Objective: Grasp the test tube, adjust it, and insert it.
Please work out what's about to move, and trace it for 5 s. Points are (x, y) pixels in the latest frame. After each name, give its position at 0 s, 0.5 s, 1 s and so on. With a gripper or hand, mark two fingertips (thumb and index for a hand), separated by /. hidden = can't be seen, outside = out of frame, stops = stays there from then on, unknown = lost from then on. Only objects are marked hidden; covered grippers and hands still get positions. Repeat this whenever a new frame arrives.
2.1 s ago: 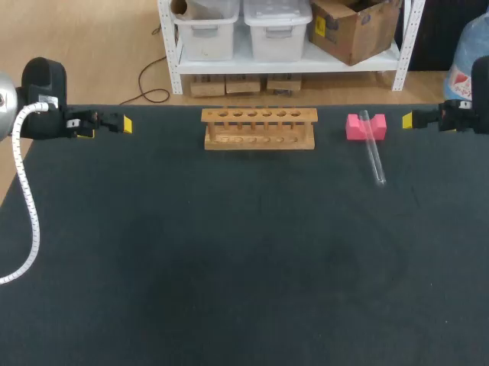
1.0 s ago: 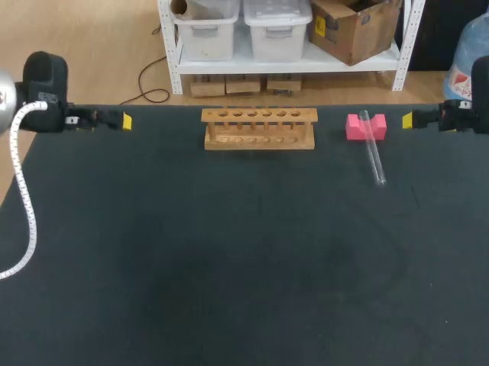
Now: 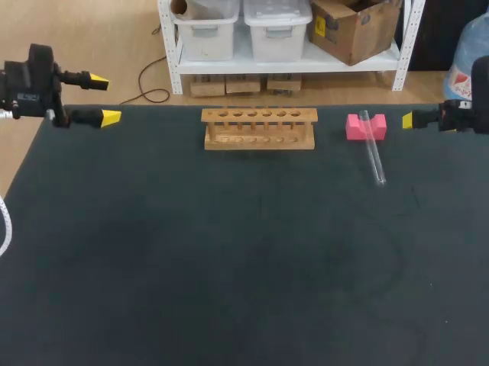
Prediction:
robot's left gripper: (108, 86)/(118, 115) (134, 90)/(136, 118) (145, 90)/(146, 115) stops
robot's right gripper: (406, 123)/(440, 126) (406, 123)/(440, 126) (406, 123)/(440, 126) (406, 123)/(440, 126) (406, 125)/(440, 128) (403, 126)/(439, 123) (380, 136)/(419, 131) (367, 146)/(406, 140) (356, 151)/(395, 144) (363, 156)/(384, 152) (363, 156)/(385, 152)

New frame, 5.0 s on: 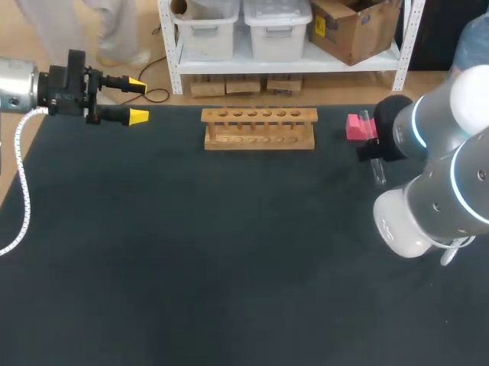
clear glass test tube: (373, 148) (373, 148) (375, 148) (378, 143) (362, 129) (331, 118) (306, 120) (296, 122) (290, 122) stops
robot's right gripper: (363, 156)/(385, 152) (369, 156)/(383, 154) (373, 156)/(382, 155) (376, 151)/(385, 150) (363, 134)/(372, 133) (323, 129)/(334, 128) (302, 131)/(312, 130) (291, 132)/(301, 131) (286, 132)/(295, 131) stops

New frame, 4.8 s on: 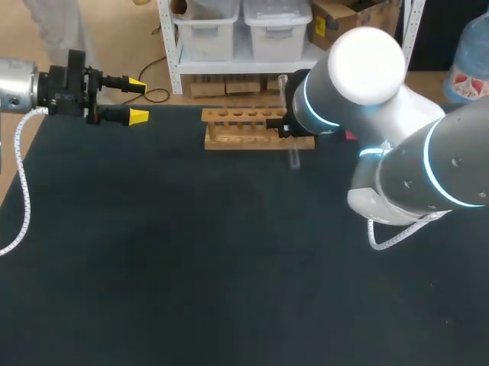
clear glass test tube: (289, 122) (290, 119) (290, 116) (297, 108) (305, 103) (305, 104) (305, 104) (305, 105) (305, 105) (304, 107) (299, 115)
second person's hand: outside outside (434, 17)/(426, 24) (421, 18)/(416, 27) outside (319, 17)/(312, 29) (310, 53)/(300, 70) (304, 65)/(295, 81) (301, 52)/(290, 64) outside (447, 23)/(432, 27)
robot's right gripper: (286, 134)/(295, 134) (286, 135)/(295, 134) (288, 129)/(297, 129) (294, 122)/(304, 122) (300, 115)/(310, 115) (301, 115)/(311, 115) (300, 115)/(311, 115) (301, 116)/(311, 115) (301, 115)/(311, 115) (301, 115)/(311, 115) (296, 125)/(306, 125)

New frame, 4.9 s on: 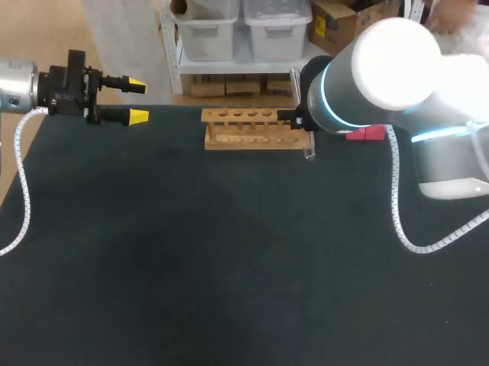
clear glass test tube: (302, 114) (289, 118) (284, 119) (279, 121) (278, 123) (281, 119) (285, 113) (293, 103) (303, 96) (309, 92) (309, 93)
hand of person in black shirt on the left: outside (140, 32)/(138, 42) (164, 18)/(163, 28) (182, 14)/(182, 24) (170, 48)/(170, 58) (152, 65)/(152, 78) (132, 78)/(133, 93) (119, 85)/(119, 103) stops
hand of person in black shirt on the right: outside outside outside outside (287, 7)/(292, 11) (268, 11)/(272, 16) (244, 17)/(248, 23) (229, 21)/(233, 28) (226, 24)/(230, 30) stops
second person's hand: (451, 27)/(434, 30) (429, 9)/(422, 15) (450, 13)/(443, 19) (469, 16)/(461, 24) (479, 18)/(470, 28) (483, 18)/(473, 29) (484, 18)/(476, 28) (482, 18)/(473, 29) outside outside outside
robot's right gripper: (299, 125)/(309, 124) (286, 129)/(296, 128) (278, 129)/(287, 127) (277, 131)/(286, 130) (275, 134)/(284, 133) (275, 136)/(284, 135) (276, 128)/(286, 128) (289, 118)/(299, 118) (300, 109)/(311, 109) stops

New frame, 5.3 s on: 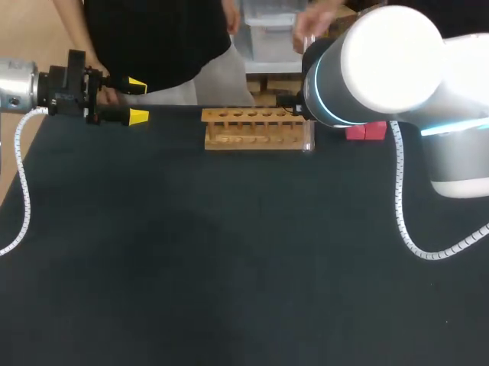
clear glass test tube: (309, 94) (309, 95) (309, 97) (308, 98) (307, 99) (301, 104) (294, 110) (283, 121) (278, 123) (276, 123) (274, 127)
hand of person in black shirt on the right: (230, 27)/(234, 34) (232, 29)/(236, 35) (233, 29)/(237, 36) (233, 29)/(237, 36) (232, 29)/(236, 36) (232, 29)/(236, 36) (235, 26)/(239, 32) (248, 15)/(254, 18) outside outside (258, 32)/(267, 30)
second person's hand: (318, 35)/(301, 47) (328, 35)/(311, 43) (321, 41)/(305, 52) outside (462, 27)/(452, 35) (477, 37)/(470, 45) (487, 45)/(484, 52) (487, 43)/(484, 50) (487, 42)/(483, 49) (487, 37)/(485, 43) (487, 38)/(486, 45)
robot's right gripper: (303, 110)/(314, 110) (303, 110)/(314, 110) (303, 110)/(314, 110) (303, 110)/(314, 110) (303, 112)/(314, 112) (301, 115)/(312, 115) (290, 122)/(300, 122) (278, 134)/(288, 134) (275, 133)/(284, 132) (274, 135)/(283, 134) (272, 138)/(282, 138)

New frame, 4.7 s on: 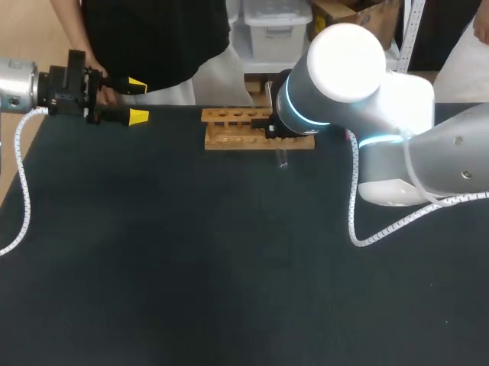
clear glass test tube: (276, 124) (274, 128) (273, 129) (279, 119) (288, 107) (296, 99) (298, 99) (297, 93) (294, 79) (291, 69) (294, 63)
hand of person in black shirt on the right: outside (258, 32)/(267, 30) (256, 33)/(263, 36) (250, 35)/(257, 37) (248, 37)/(256, 38) (248, 36)/(256, 38) (248, 35)/(255, 37) (247, 36)/(254, 38) stops
second person's hand: (487, 37)/(484, 43) (487, 38)/(487, 46) (487, 39)/(487, 46) (487, 39)/(485, 45) (487, 40)/(485, 47) (487, 39)/(485, 46) (487, 35)/(483, 42) (487, 36)/(481, 43) outside (486, 16)/(482, 22) (487, 8)/(482, 13)
robot's right gripper: (273, 136)/(283, 135) (271, 141)/(280, 140) (271, 143)/(280, 142) (274, 135)/(283, 135) (285, 121)/(295, 121) (290, 114)/(301, 114) (293, 114)/(303, 114) (293, 114)/(303, 114) (286, 96)/(297, 97) (285, 84)/(296, 85) (289, 76)/(299, 77)

